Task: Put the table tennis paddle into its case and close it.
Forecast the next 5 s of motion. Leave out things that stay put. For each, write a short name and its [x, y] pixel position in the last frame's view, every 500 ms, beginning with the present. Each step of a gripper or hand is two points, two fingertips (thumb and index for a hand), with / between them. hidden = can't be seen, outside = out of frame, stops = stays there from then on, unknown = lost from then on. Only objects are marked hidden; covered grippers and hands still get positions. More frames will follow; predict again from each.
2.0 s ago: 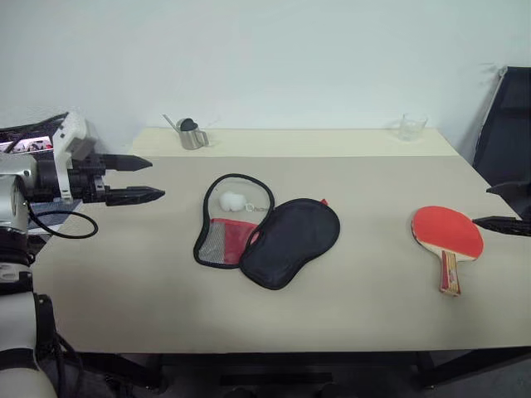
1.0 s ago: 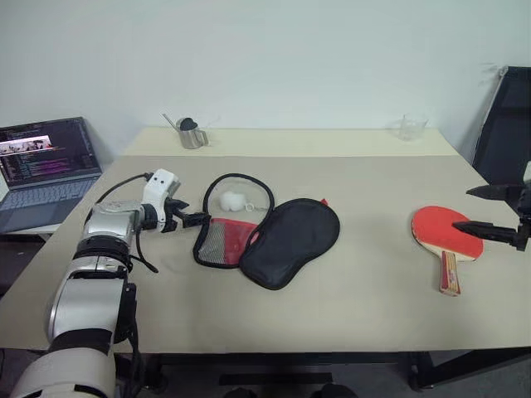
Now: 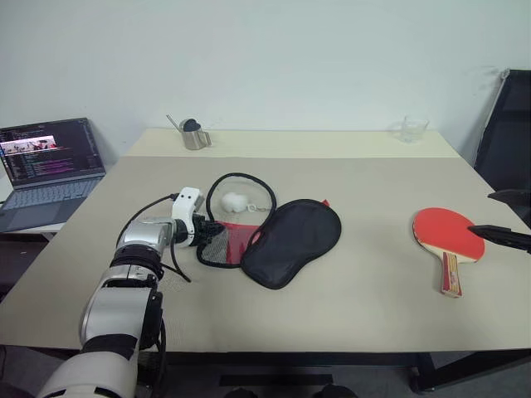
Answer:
red and black paddle case: [268, 231] [275, 222] [290, 206] [285, 199] stops
white pom-pom zipper charm: [235, 201] [239, 200] [246, 195] [251, 193] [254, 195] stops
left gripper: [225, 227]/[219, 224] [230, 218]/[225, 216] [249, 206]/[244, 204] [246, 202]/[241, 201] [253, 203]/[248, 201] [259, 210]/[244, 206] [259, 207]/[239, 203] [263, 226]/[245, 213] [275, 235]/[264, 212] [286, 240]/[280, 212] [294, 246]/[290, 216]
right gripper: [467, 227]/[487, 196] [463, 224]/[483, 192] [460, 225]/[479, 193] [458, 231]/[476, 200] [458, 231]/[476, 199] [457, 231]/[476, 200] [451, 235]/[469, 204] [446, 242]/[467, 214] [451, 247]/[476, 230] [449, 256]/[472, 245] [439, 258]/[463, 251]

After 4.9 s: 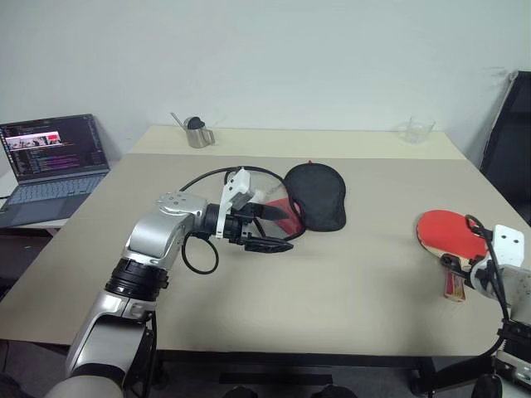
red table tennis paddle: [449, 242] [449, 242] [445, 236] [430, 187] [336, 167] [310, 180] [308, 184] [308, 186] [309, 190] stops
left gripper: [294, 246]/[290, 216] [296, 247]/[291, 216] [297, 246]/[291, 216] [292, 242]/[286, 212] [279, 243]/[271, 214] [272, 250]/[261, 221] [270, 253]/[259, 224] [271, 254]/[258, 224] [271, 253]/[258, 224] [272, 246]/[261, 216] [281, 240]/[272, 211]
right gripper: [441, 259]/[465, 251] [430, 256]/[457, 252] [436, 255]/[450, 253] [426, 211]/[439, 208] [340, 189]/[352, 187] [315, 201]/[326, 198] [312, 205]/[324, 201] [312, 206]/[324, 203] [309, 208]/[328, 203] [321, 182]/[345, 174] [344, 211]/[368, 205]

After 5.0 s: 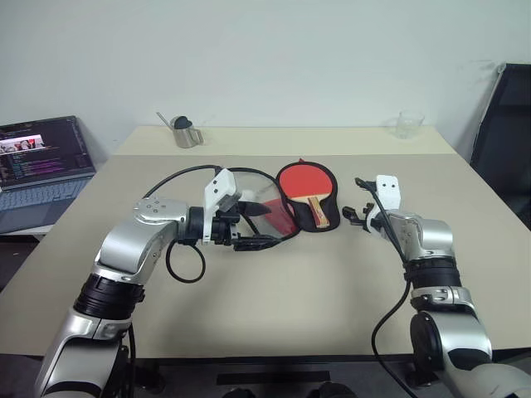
red and black paddle case: [283, 201] [283, 201] [283, 201] [283, 201] [304, 190] [313, 193] stops
left gripper: [281, 240]/[272, 211] [255, 241]/[242, 216] [250, 237]/[238, 220] [250, 232]/[241, 224] [284, 190]/[278, 187] [310, 206]/[304, 202] [297, 199]/[288, 192] [263, 207]/[251, 186] [257, 212]/[242, 185] stops
right gripper: [344, 211]/[368, 205] [327, 189]/[352, 186] [314, 207]/[336, 197] [303, 235]/[319, 214] [315, 233]/[329, 211] [331, 227]/[348, 206] [335, 206]/[356, 193] [329, 204]/[341, 199] [332, 213]/[343, 209] [332, 214]/[339, 210] [333, 219]/[338, 215]

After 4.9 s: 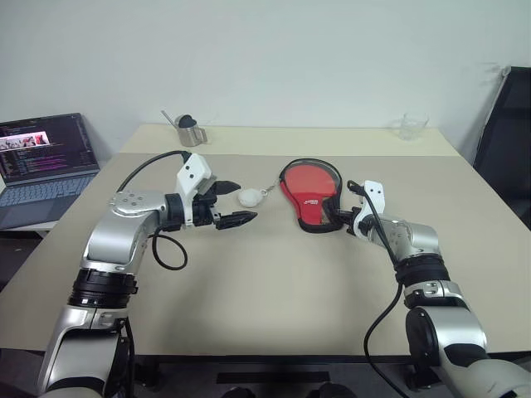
red table tennis paddle: [309, 190] [316, 204] [317, 233] [318, 250] [318, 265] [317, 270] stops
red and black paddle case: [311, 194] [318, 208] [319, 239] [321, 257] [320, 274] [320, 280] stops
white pom-pom zipper charm: [253, 197] [253, 197] [257, 197] [261, 200] [265, 209] stops
left gripper: [258, 214]/[242, 187] [261, 212]/[246, 185] [270, 213]/[257, 185] [275, 213]/[264, 185] [276, 214]/[265, 186] [275, 214]/[265, 186] [274, 210]/[262, 182] [273, 202]/[257, 177] [277, 197]/[258, 178] [280, 208]/[259, 194] [284, 219]/[263, 208]
right gripper: [332, 214]/[337, 211] [338, 237]/[342, 233] [343, 276]/[346, 271] [345, 299]/[348, 293] [344, 320]/[347, 314] [343, 326]/[346, 321] [350, 311]/[359, 300] [361, 283]/[381, 264] [311, 241]/[337, 226] [287, 244]/[312, 233] [286, 248]/[310, 237]

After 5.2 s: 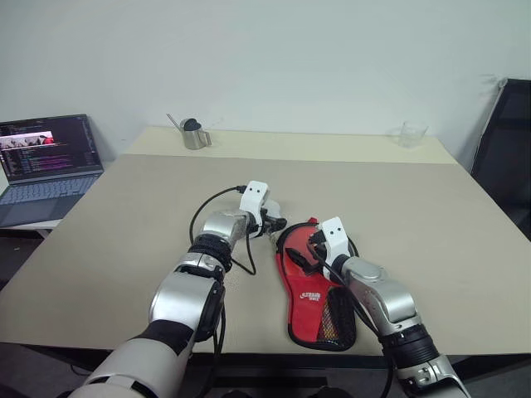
white pom-pom zipper charm: [269, 212] [285, 205] hidden hidden hidden hidden hidden hidden hidden hidden hidden
white round device with black dots: hidden hidden hidden hidden [32, 181] [15, 174] [2, 170] [34, 165] [56, 185] [59, 200] [56, 211]
left gripper: [287, 222]/[266, 211] [290, 206]/[280, 200] [295, 208]/[290, 204] [307, 221]/[302, 216] [317, 235]/[313, 230] [314, 234]/[309, 229] [290, 236]/[285, 231] [313, 222]/[309, 217] [325, 229]/[322, 224] [330, 231]/[327, 226] [334, 234]/[333, 211]
right gripper: [285, 249]/[309, 237] [284, 249]/[308, 237] [286, 250]/[309, 238] [288, 256]/[311, 243] [290, 265]/[314, 250] [290, 264]/[313, 249] [283, 260]/[308, 247] [286, 262]/[310, 248] [292, 267]/[316, 251] [295, 269]/[317, 252] [296, 270]/[319, 253]
human hand: outside outside outside outside [32, 194]/[37, 163] [20, 184]/[7, 157] outside [37, 182]/[39, 146] [56, 208]/[69, 168] [55, 223]/[85, 183] [49, 236]/[92, 196]

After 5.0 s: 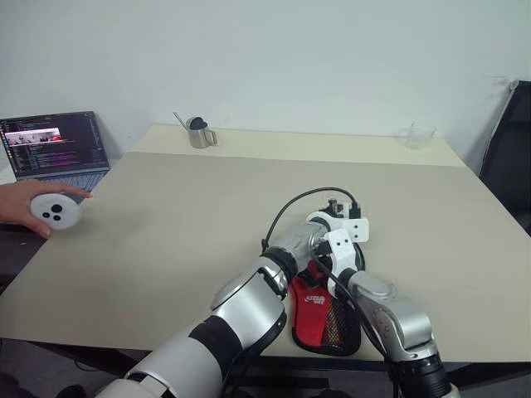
white pom-pom zipper charm: hidden [329, 214] [329, 213] [327, 212] [324, 211] [321, 211] [319, 212] [319, 211] [319, 208] [324, 207] [343, 203]
white round device with black dots: [56, 211] [11, 191] hidden hidden hidden hidden hidden hidden hidden hidden hidden
left gripper: [334, 234]/[333, 211] [334, 230]/[334, 205] [345, 212]/[328, 199] [320, 214]/[301, 197] [290, 229]/[278, 203] [325, 240]/[303, 220] [330, 256]/[307, 237] [325, 253]/[304, 236] [321, 252]/[301, 237] [319, 253]/[299, 238] [324, 255]/[303, 240]
right gripper: [296, 270]/[319, 253] [296, 271]/[316, 251] [309, 292]/[327, 265] [335, 279]/[349, 251] [356, 236]/[372, 211] [318, 200]/[339, 187] [311, 197]/[334, 187] [310, 204]/[330, 196] [309, 211]/[323, 204] [317, 212]/[326, 207] [337, 208]/[345, 204]
human hand: [49, 236]/[92, 196] [9, 209]/[39, 182] outside outside outside outside outside outside outside outside [6, 209]/[21, 176]

